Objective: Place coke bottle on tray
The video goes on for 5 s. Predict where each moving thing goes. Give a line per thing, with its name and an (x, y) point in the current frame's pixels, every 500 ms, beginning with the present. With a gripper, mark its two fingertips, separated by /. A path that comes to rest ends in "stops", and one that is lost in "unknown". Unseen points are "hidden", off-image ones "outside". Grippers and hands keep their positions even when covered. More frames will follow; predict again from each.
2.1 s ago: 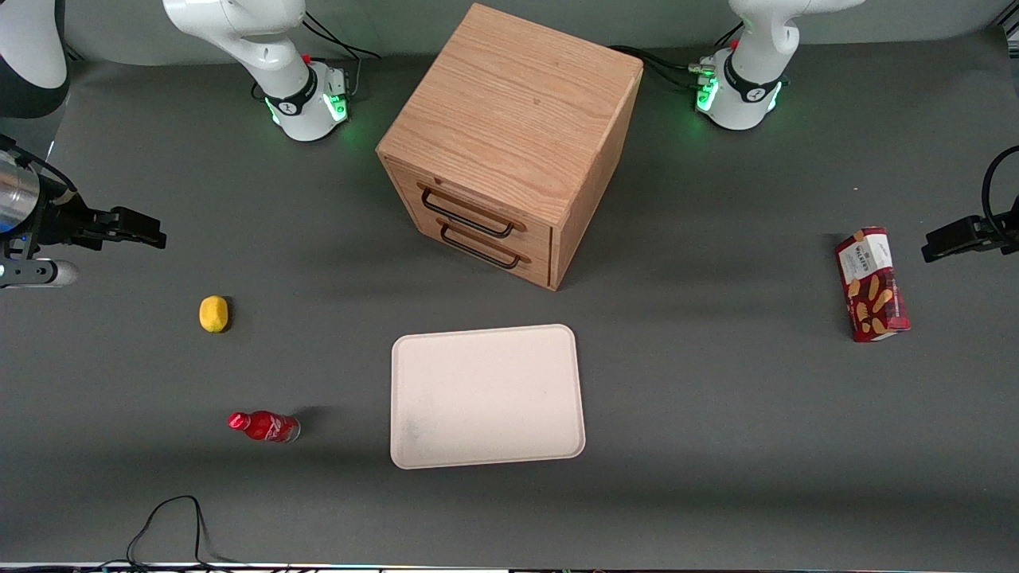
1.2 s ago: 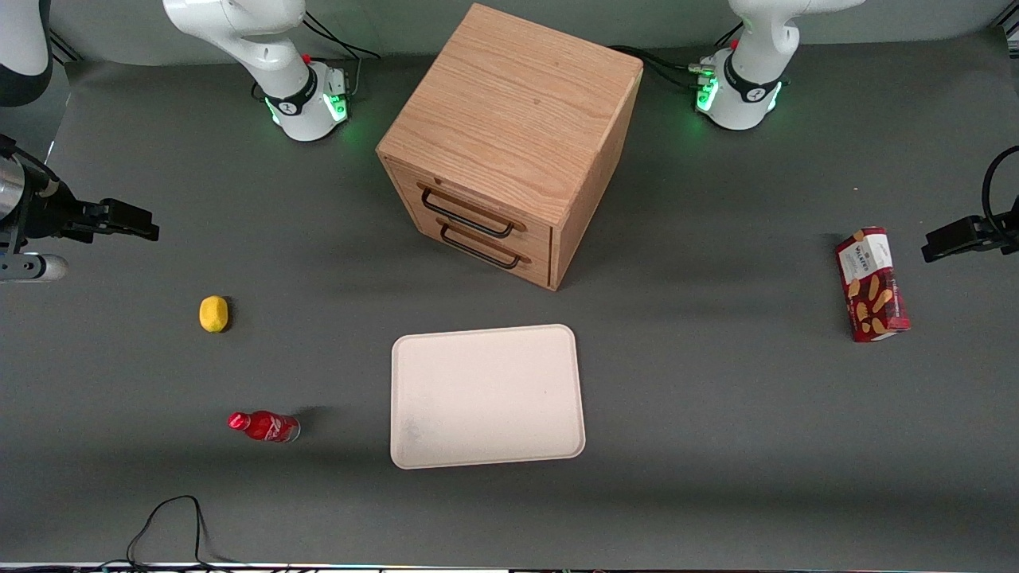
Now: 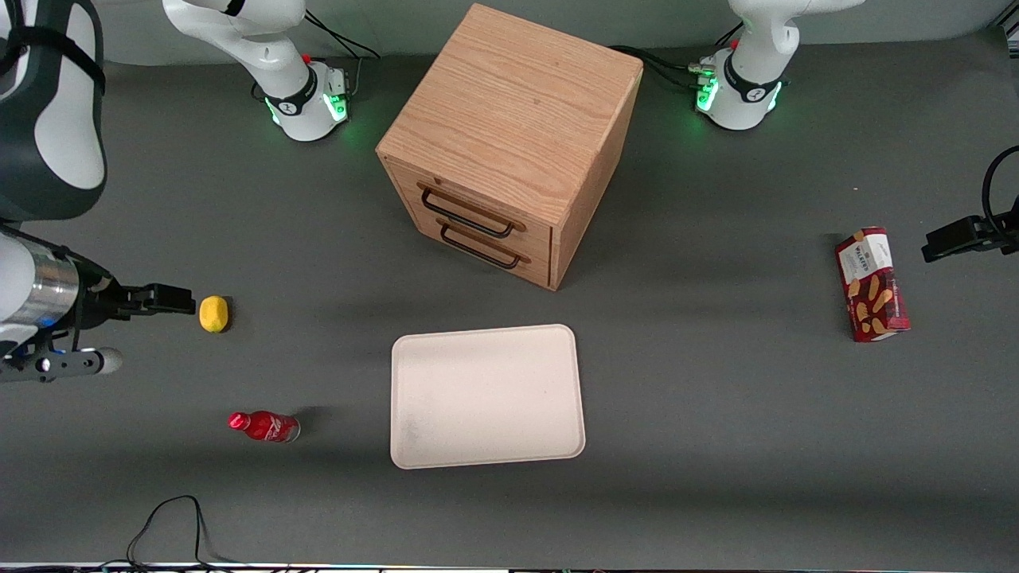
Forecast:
red coke bottle: (267, 427) (267, 427) (267, 427) (267, 427) (267, 427) (267, 425) (266, 418) (245, 396) (200, 352) (193, 335) (251, 358)
gripper: (132, 312)/(191, 307) (166, 366)/(222, 359) (206, 404)/(257, 397) (215, 419)/(264, 408) (221, 422)/(267, 411) (237, 419)/(256, 415) (238, 417)/(254, 414) (218, 391)/(235, 387) (151, 335)/(171, 332) (135, 307)/(156, 305) (210, 344)/(229, 344)

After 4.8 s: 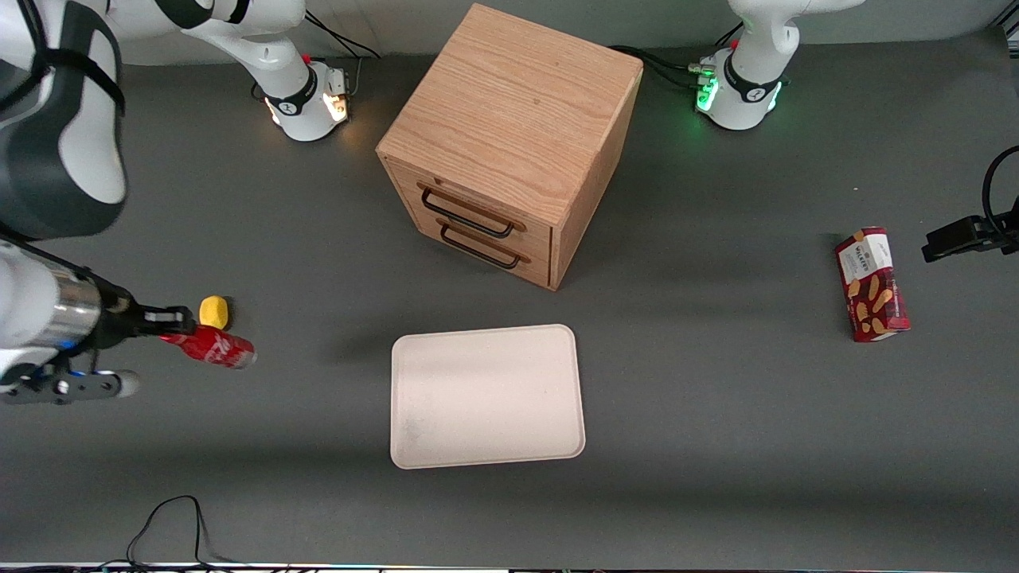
red coke bottle: (215, 345) (321, 381) (384, 408) (403, 415) (406, 419) stops
gripper: (172, 329)/(193, 328) (292, 366)/(310, 367) (361, 390)/(378, 392) (384, 397)/(400, 398) (384, 400)/(400, 401) (377, 406)/(409, 409) (367, 406)/(415, 410) (357, 397)/(406, 402) (289, 351)/(342, 353) (167, 267)/(219, 263) (134, 228)/(187, 224)

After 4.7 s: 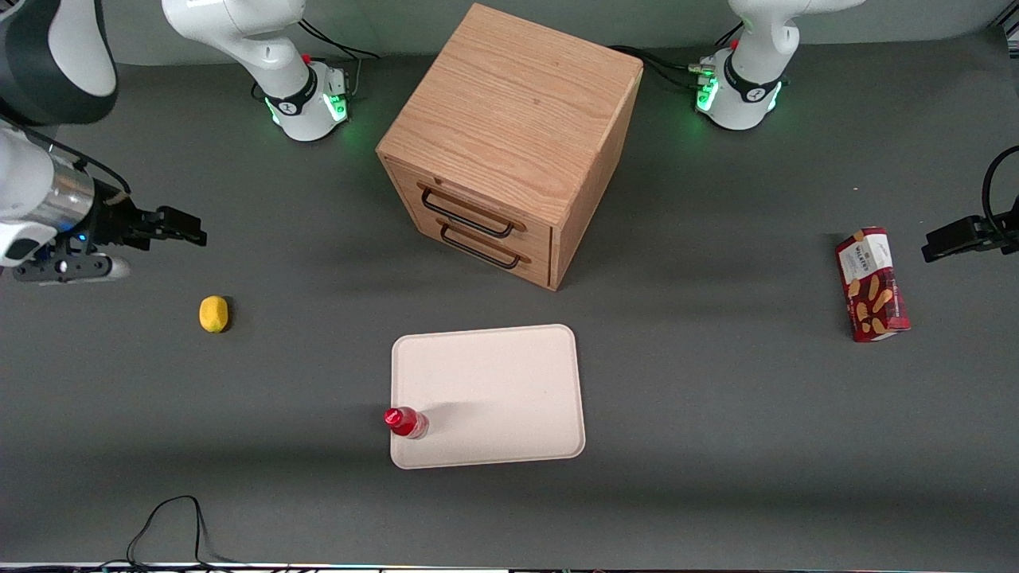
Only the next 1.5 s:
gripper: (151, 245)/(203, 241) (125, 226)/(179, 222) (122, 230)/(180, 226) (118, 236)/(176, 234)

